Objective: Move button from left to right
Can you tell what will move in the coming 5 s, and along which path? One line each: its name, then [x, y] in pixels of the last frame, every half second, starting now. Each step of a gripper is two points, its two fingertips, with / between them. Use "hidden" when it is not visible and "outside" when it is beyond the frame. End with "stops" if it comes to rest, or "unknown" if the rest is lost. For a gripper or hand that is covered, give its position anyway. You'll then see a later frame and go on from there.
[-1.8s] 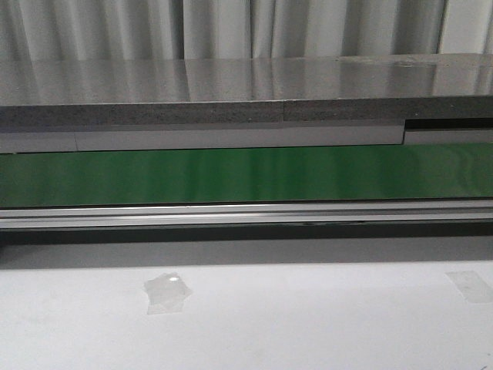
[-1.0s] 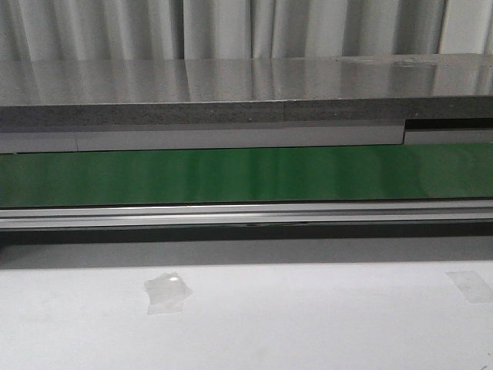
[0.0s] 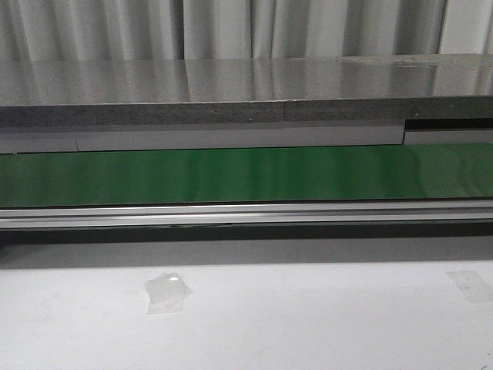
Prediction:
yellow push button switch: hidden hidden hidden hidden [3, 163] [22, 167] [57, 166] [94, 166] [127, 165] [162, 165] [198, 164]

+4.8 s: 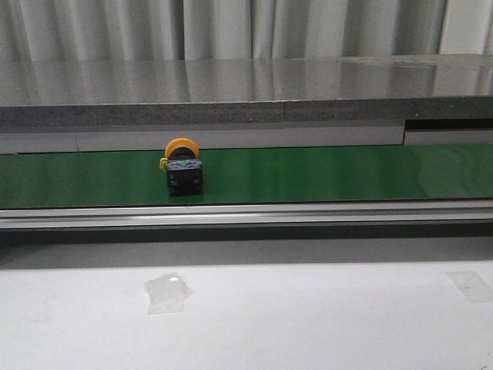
yellow push button switch: [183, 164] [220, 163] [257, 163] [294, 162] [328, 161] [363, 160] [391, 156] [396, 143] hidden hidden hidden
robot's right gripper: outside outside outside outside [425, 69]/[487, 67] [365, 146]/[415, 137] [361, 191]/[404, 180] [385, 151]/[414, 142] outside outside outside

